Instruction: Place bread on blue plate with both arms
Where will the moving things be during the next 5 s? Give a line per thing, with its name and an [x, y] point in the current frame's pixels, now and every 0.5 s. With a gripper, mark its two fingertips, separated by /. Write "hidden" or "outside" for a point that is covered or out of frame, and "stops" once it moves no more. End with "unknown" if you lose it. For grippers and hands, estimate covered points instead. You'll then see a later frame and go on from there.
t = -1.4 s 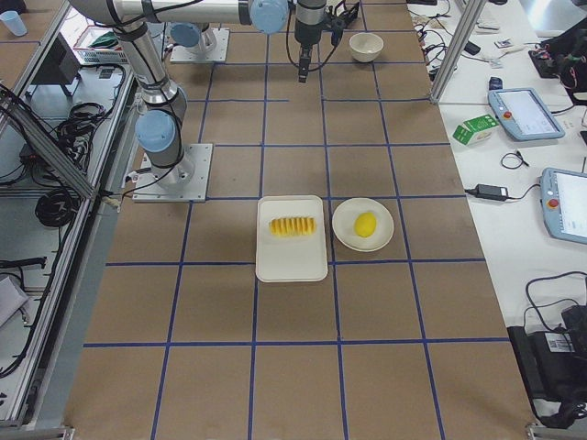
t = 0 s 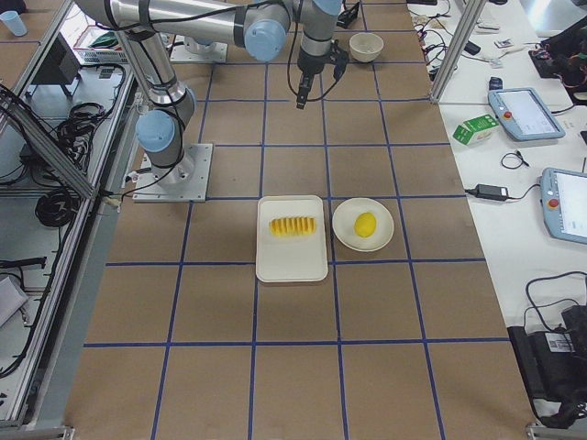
ridged yellow bread: [293, 225] [293, 225] [293, 225] [293, 225] [293, 225] [293, 225] [293, 220] [293, 215] [301, 191] [310, 163] [319, 136]
right gripper: [300, 109]/[301, 104] [301, 150]/[302, 143] [302, 190]/[303, 183] [304, 231]/[304, 223] [303, 234]/[303, 225] [302, 235]/[303, 224] [303, 229]/[304, 218] [303, 222]/[304, 212] [310, 198]/[312, 188] [319, 170]/[320, 161] [327, 141]/[329, 133]

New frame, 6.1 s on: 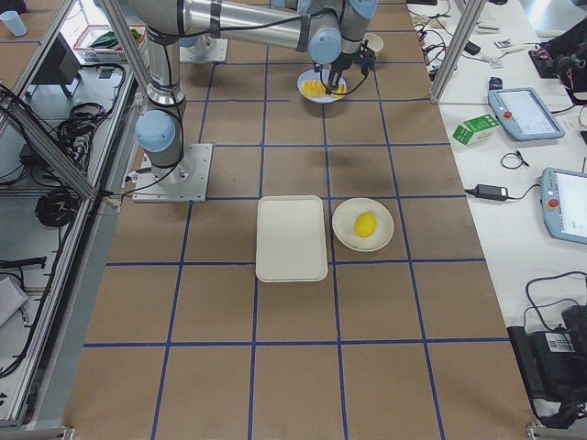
ridged yellow bread: [324, 88] [325, 84] [326, 84] [319, 86] [313, 89] stops
right gripper: [329, 93]/[331, 86] [331, 89]/[332, 81] [333, 88]/[333, 81] [326, 91]/[326, 83] [320, 93]/[320, 86] [319, 95]/[320, 88] [318, 97]/[319, 90] [322, 97]/[323, 90] [325, 97]/[326, 91] [322, 91]/[323, 85] [315, 83]/[316, 77]

